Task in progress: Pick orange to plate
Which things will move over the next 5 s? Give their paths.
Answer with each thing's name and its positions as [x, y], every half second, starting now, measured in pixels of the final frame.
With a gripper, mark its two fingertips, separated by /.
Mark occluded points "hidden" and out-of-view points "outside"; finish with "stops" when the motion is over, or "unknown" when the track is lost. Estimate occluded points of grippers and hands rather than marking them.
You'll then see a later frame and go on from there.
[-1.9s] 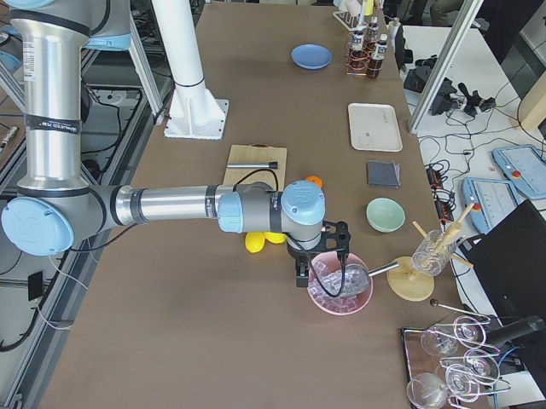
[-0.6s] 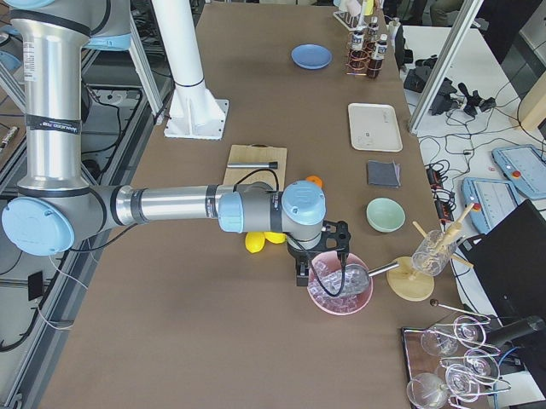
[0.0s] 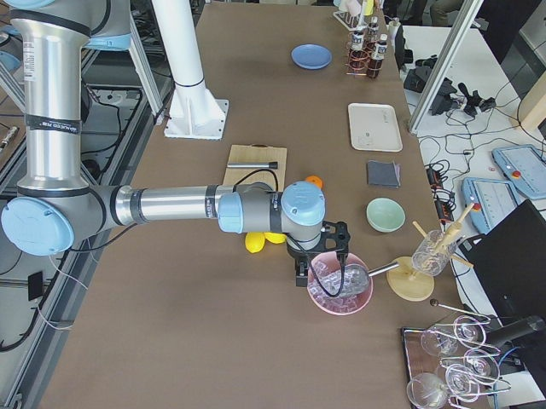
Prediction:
right gripper: [301, 286]/[301, 276] [301, 286]/[301, 276] [301, 286]/[301, 276] [302, 286]/[302, 276] [303, 285]/[303, 275] [304, 283]/[304, 273] [305, 281]/[305, 271] [314, 272]/[313, 262] [322, 262]/[321, 252] [330, 247]/[329, 237] [337, 234]/[336, 223]

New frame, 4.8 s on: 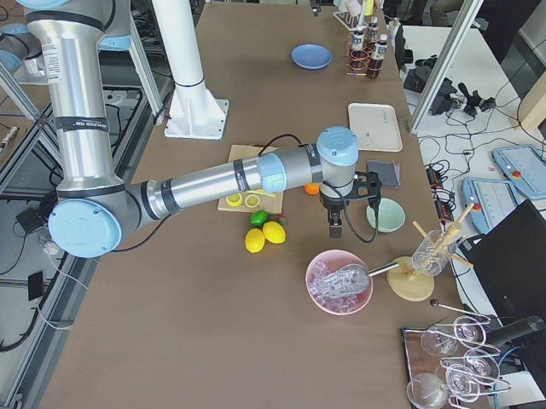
blue plate: [311, 56] [311, 56] [311, 56] [311, 56] [311, 56] [311, 56] [312, 57] [312, 63] [312, 77] [306, 92] [298, 107]
left gripper: [316, 16]/[316, 12] [315, 27]/[315, 22] [315, 37]/[315, 33] [315, 47]/[315, 43] [314, 48]/[314, 45] [314, 48]/[314, 46] [315, 47]/[315, 45] [315, 52]/[315, 50] [314, 65]/[314, 63] [309, 79]/[309, 76] [302, 93]/[301, 90]
right gripper: [335, 237]/[334, 227] [339, 228]/[338, 218] [343, 220]/[341, 210] [346, 212]/[345, 201] [347, 210]/[345, 199] [347, 208]/[346, 198] [347, 206]/[346, 196] [345, 201]/[344, 191] [340, 191]/[340, 181] [335, 187]/[335, 178] [329, 186]/[329, 177]

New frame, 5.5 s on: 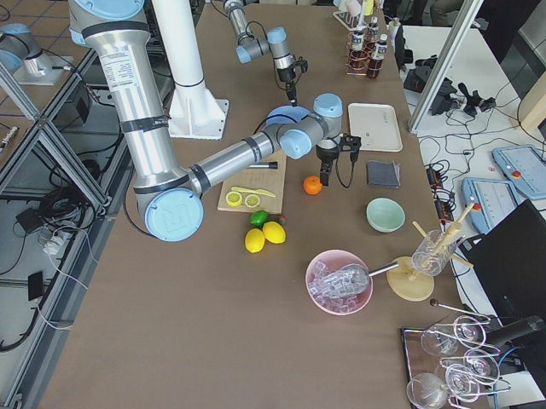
orange: [313, 185] [313, 185] [313, 185] [313, 184] [314, 182] [318, 175] [318, 159] [312, 137] [300, 128] [291, 120] [289, 120]
left gripper: [295, 107]/[294, 103] [301, 103]/[300, 98] [305, 99]/[305, 94] [306, 98]/[305, 93] [307, 97]/[306, 92] [309, 95]/[308, 90] [318, 84]/[317, 79] [332, 63]/[331, 58] [335, 47]/[334, 43] [337, 34]/[335, 30] [332, 31]/[331, 27]
right gripper: [324, 185]/[324, 176] [321, 186]/[321, 176] [317, 188]/[317, 177] [316, 191]/[316, 179] [316, 192]/[316, 179] [321, 183]/[321, 171] [320, 167]/[320, 156] [312, 144]/[312, 133] [300, 134]/[300, 124] [291, 126]/[291, 117] [294, 126]/[294, 117]

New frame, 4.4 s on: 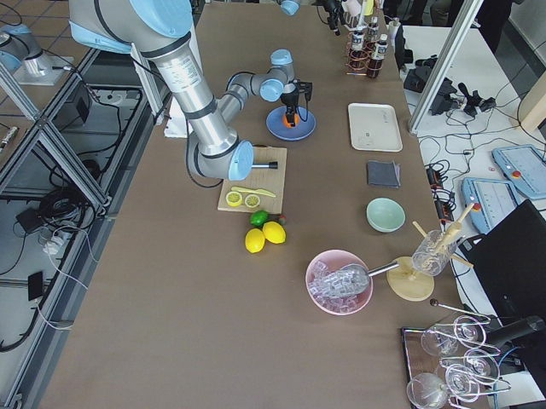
left gripper: [338, 35]/[336, 31] [333, 32]/[332, 28] [329, 29]/[328, 24] [324, 26]/[323, 21] outside outside outside outside outside outside outside
right gripper: [291, 126]/[291, 117] [294, 126]/[293, 117] [297, 126]/[296, 117] [299, 126]/[299, 118] [308, 167]/[308, 158] [317, 209]/[317, 199] [313, 265]/[313, 254] [302, 296]/[303, 285] [299, 299]/[299, 288] [295, 301]/[296, 290] [295, 302]/[296, 291]

